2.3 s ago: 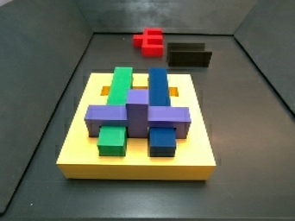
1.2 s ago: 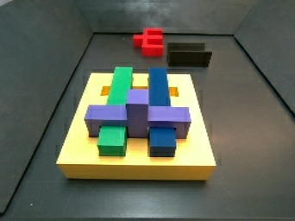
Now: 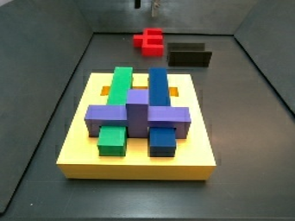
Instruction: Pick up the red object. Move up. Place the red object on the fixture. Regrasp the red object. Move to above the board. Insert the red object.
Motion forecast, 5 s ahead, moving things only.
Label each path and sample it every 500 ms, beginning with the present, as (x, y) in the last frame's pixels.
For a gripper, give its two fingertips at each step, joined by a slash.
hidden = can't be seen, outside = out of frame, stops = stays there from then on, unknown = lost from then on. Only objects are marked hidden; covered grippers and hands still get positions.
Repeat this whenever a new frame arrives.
red three-pronged block: (150, 42) (150, 42) (150, 42) (150, 42) (150, 42) (150, 42) (151, 42) (151, 40) (152, 38) (152, 39) (155, 29)
robot gripper: (137, 8)/(154, 17) (139, 15)/(149, 25) (140, 21)/(144, 32) (141, 26)/(140, 37) (138, 31)/(137, 43) (136, 36)/(135, 48) (138, 38)/(137, 46) (140, 38)/(140, 43) (141, 37)/(141, 42) (141, 37)/(140, 42) (143, 28)/(142, 32)

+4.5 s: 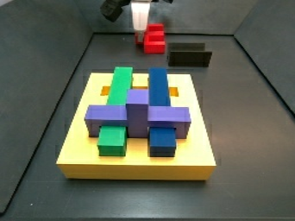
red three-pronged block: (152, 39) (155, 29) (155, 24) (164, 19) (173, 14) (179, 10) (181, 7) (184, 5) (184, 7) (188, 8) (190, 21)
robot gripper: (141, 37)/(140, 42) (143, 28)/(142, 32) (142, 24)/(142, 28) (148, 18)/(151, 22) (154, 13)/(159, 16) (161, 9)/(168, 11) (167, 5)/(176, 7) (173, 1)/(184, 3) (173, 2)/(189, 4) (179, 3)/(196, 4) (184, 15)/(201, 16)

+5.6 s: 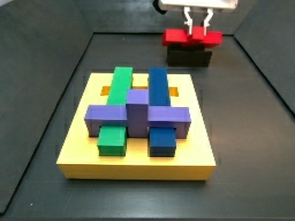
red three-pronged block: (193, 40) (194, 44) (194, 47) stops
robot gripper: (190, 34)/(205, 35) (191, 39)/(205, 40) (190, 42)/(207, 42) (186, 41)/(211, 41) (183, 40)/(213, 40) (183, 37)/(213, 37) (185, 36)/(215, 37) (186, 35)/(217, 37) (188, 34)/(218, 37) (187, 34)/(218, 37) (184, 38)/(215, 40)

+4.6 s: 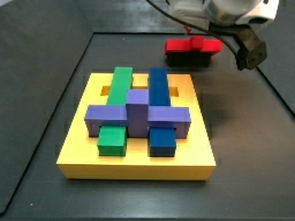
red three-pronged block: (194, 48) (194, 48) (194, 48) (194, 48) (192, 48) (194, 47) (198, 35) (202, 16) (205, 2) hidden hidden
robot gripper: (187, 35)/(218, 37) (184, 39)/(214, 41) (181, 45)/(212, 46) (180, 46)/(210, 48) (185, 45)/(206, 46) (190, 43)/(205, 43) outside outside outside outside outside

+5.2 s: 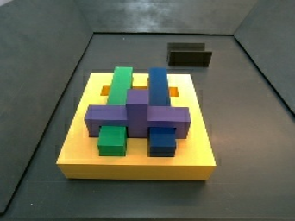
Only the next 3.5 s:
red three-pronged block: hidden hidden (157, 16) (152, 31) (147, 46) (144, 57) (142, 65) (140, 72)
robot gripper: outside outside (145, 0)/(174, 2) (140, 17)/(167, 19) (136, 35)/(161, 36) (132, 48)/(156, 49) (131, 56)/(154, 56) (129, 63)/(152, 64)

